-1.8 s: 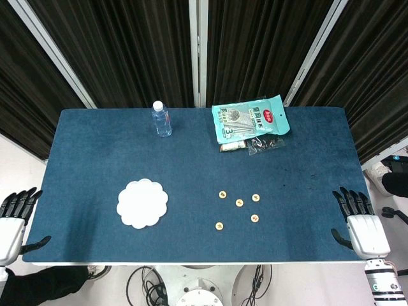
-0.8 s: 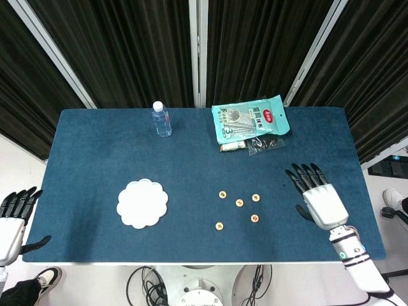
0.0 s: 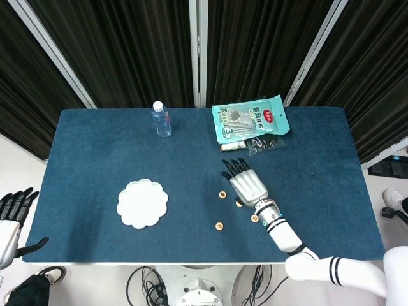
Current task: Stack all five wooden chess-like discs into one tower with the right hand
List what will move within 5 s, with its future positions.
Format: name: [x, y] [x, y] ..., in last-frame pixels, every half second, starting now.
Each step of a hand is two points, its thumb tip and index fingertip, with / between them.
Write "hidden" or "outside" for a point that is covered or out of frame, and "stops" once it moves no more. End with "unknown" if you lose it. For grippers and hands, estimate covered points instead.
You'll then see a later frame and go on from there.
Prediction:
wooden chess disc: [222, 194] [222, 194] [222, 194] [223, 194] [230, 196] [239, 200] [240, 202] [239, 202] [240, 202] hidden [240, 202]
right robot hand: [236, 198]/[222, 174] [228, 199]/[219, 181] [225, 198]/[218, 186] [225, 198]/[219, 189] [232, 200]/[227, 192] [242, 204]/[236, 196] [242, 206]/[237, 197] [242, 207]/[236, 197] [243, 207]/[237, 197] [238, 212]/[228, 199] [230, 226]/[217, 211]

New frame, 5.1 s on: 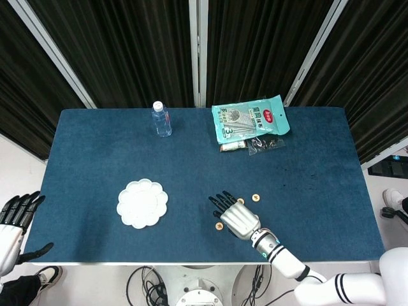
wooden chess disc: [219, 226] [219, 226] [219, 226] [219, 225] [231, 210] [240, 202] stops
right robot hand: [229, 229]/[215, 215] [225, 230]/[214, 220] [223, 230]/[215, 222] [223, 230]/[215, 221] [234, 214]/[228, 205] [243, 206]/[237, 197] [244, 205]/[238, 196] [243, 205]/[238, 196] [243, 205]/[238, 195] [247, 205]/[238, 193] [261, 225]/[252, 212]

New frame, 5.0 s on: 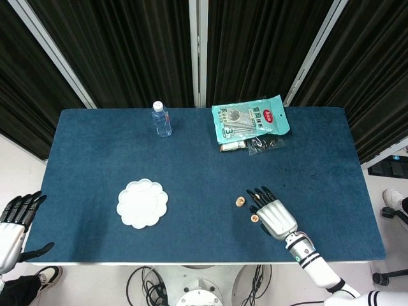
wooden chess disc: [254, 218] [254, 218] [255, 218] [255, 215] [250, 205] [244, 200] stops
right robot hand: [261, 225]/[252, 212] [261, 225]/[253, 213] [258, 224]/[253, 214] [258, 220]/[253, 210] [252, 209]/[248, 200] [246, 204]/[241, 195] [244, 204]/[239, 195] [244, 204]/[238, 194] [256, 200]/[249, 187] [260, 202]/[254, 191] [257, 202]/[252, 193]

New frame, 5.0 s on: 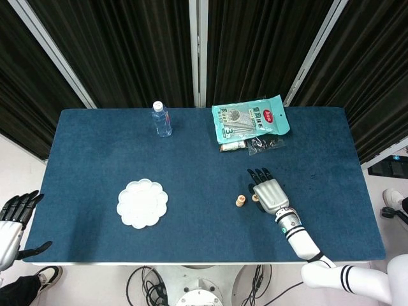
wooden chess disc: [256, 198] [256, 196] [245, 194] [243, 198] stops
right robot hand: [257, 202]/[252, 193] [257, 201]/[253, 193] [246, 199]/[242, 191] [245, 202]/[240, 193] [244, 202]/[239, 194] [248, 201]/[238, 186] [251, 200]/[245, 192] [250, 201]/[245, 193] [250, 202]/[244, 194] stops

